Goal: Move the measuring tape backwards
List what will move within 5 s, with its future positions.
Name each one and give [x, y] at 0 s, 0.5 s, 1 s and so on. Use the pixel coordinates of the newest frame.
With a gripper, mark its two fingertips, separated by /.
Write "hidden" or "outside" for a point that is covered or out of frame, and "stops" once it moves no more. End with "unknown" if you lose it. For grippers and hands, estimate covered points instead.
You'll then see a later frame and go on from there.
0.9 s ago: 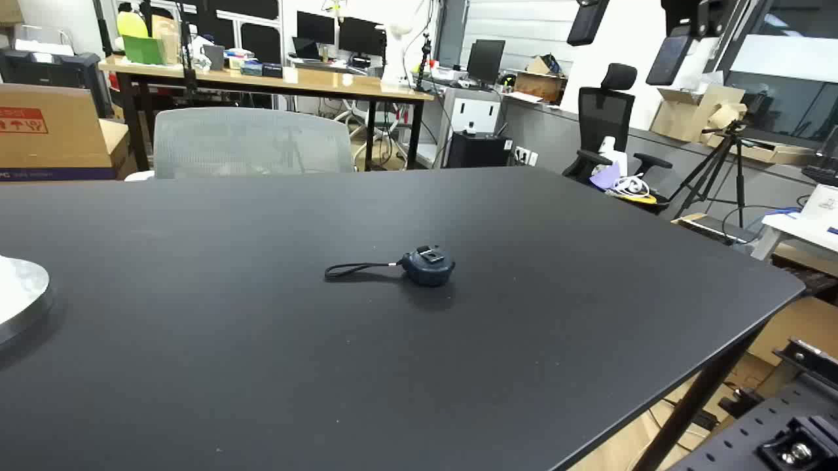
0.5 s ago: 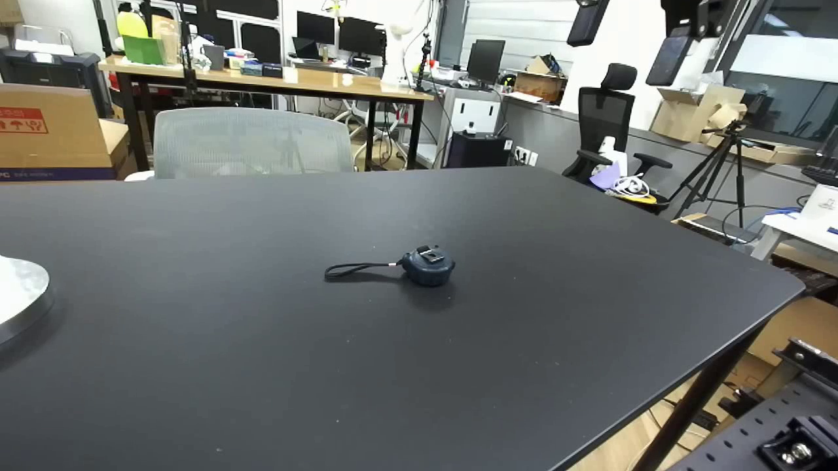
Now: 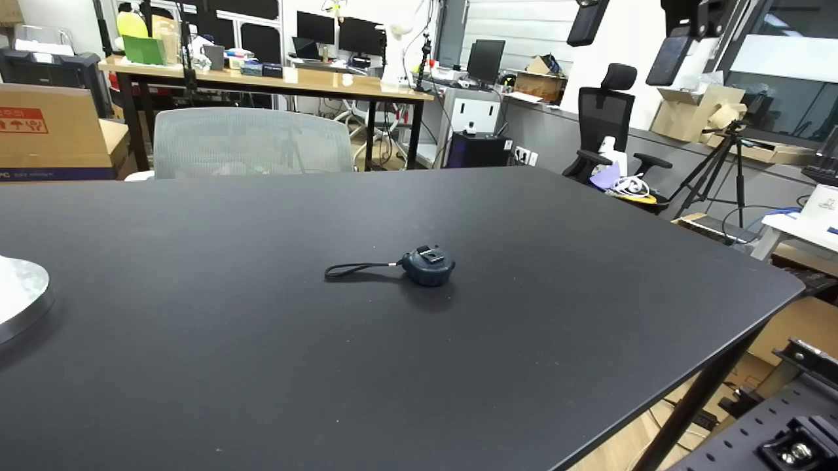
dark blue measuring tape: [427, 266] [427, 266] [427, 266] [427, 266] [427, 266] [427, 266] [427, 266] [427, 266] [431, 256] [437, 237] [426, 221]
gripper: [654, 79]/[584, 42] [613, 97]/[551, 85] [532, 146]/[482, 155] [491, 175]/[443, 185] [481, 194]/[435, 208] [462, 224]/[421, 245] [447, 239]/[406, 262] [440, 255]/[406, 274] [436, 258]/[402, 272] [455, 234]/[422, 245] [438, 216]/[406, 224]

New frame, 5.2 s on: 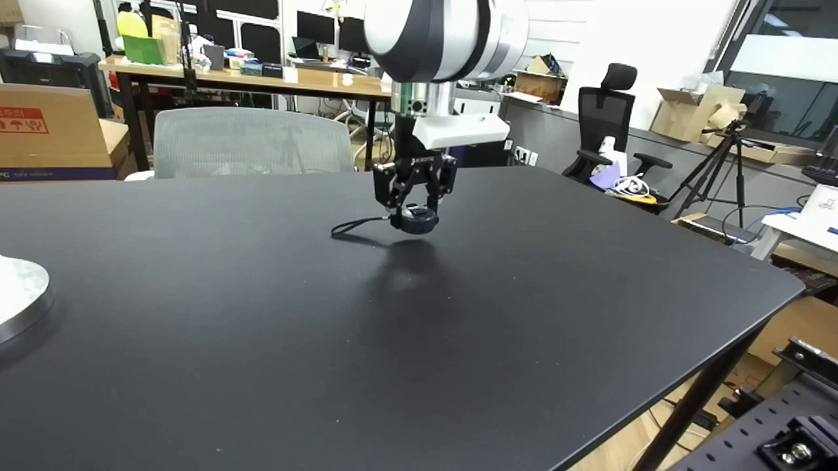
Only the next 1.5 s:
dark blue measuring tape: [415, 218] [398, 220] [394, 220] [390, 221]
gripper: [428, 218]/[397, 226] [412, 218]/[381, 226] [403, 210]/[360, 219] [405, 181]/[357, 190]

